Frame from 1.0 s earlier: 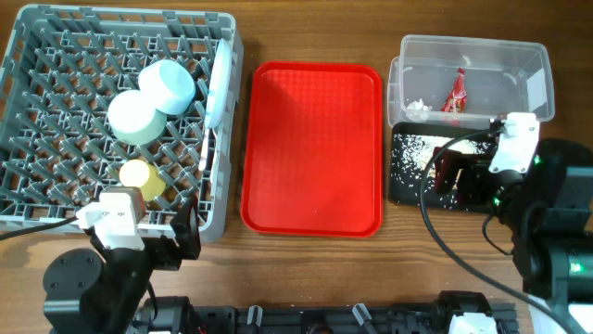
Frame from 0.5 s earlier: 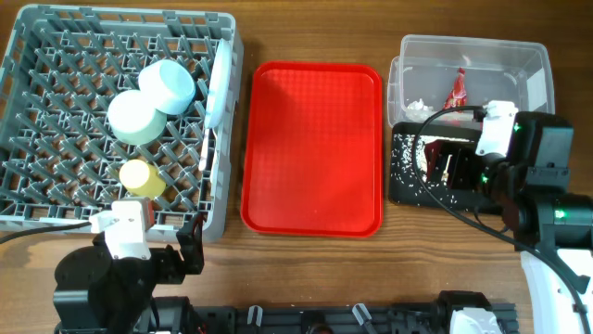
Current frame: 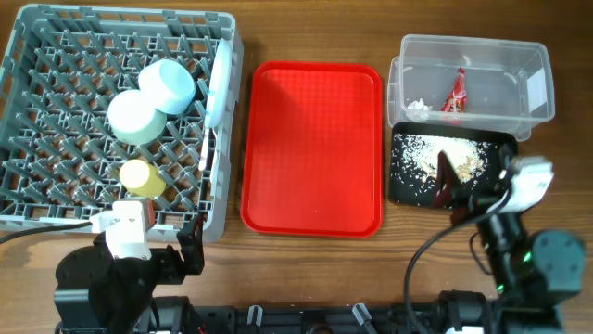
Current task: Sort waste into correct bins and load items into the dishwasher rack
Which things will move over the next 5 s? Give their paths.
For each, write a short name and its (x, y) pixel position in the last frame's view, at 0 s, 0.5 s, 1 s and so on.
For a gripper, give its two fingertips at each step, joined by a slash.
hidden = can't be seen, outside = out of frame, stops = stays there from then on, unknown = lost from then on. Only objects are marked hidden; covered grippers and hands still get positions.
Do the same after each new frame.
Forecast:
robot's left gripper: (145, 218)/(200, 217) (145, 218)/(200, 217) (145, 218)/(200, 217) (145, 218)/(200, 217) (145, 218)/(200, 217) (145, 218)/(200, 217) (139, 211)/(193, 207) (156, 174)/(204, 177) (162, 175)/(209, 179) stops
robot's right gripper: (440, 153)/(498, 147) (427, 167)/(482, 156) (423, 169)/(478, 158) (413, 175)/(464, 165) stops

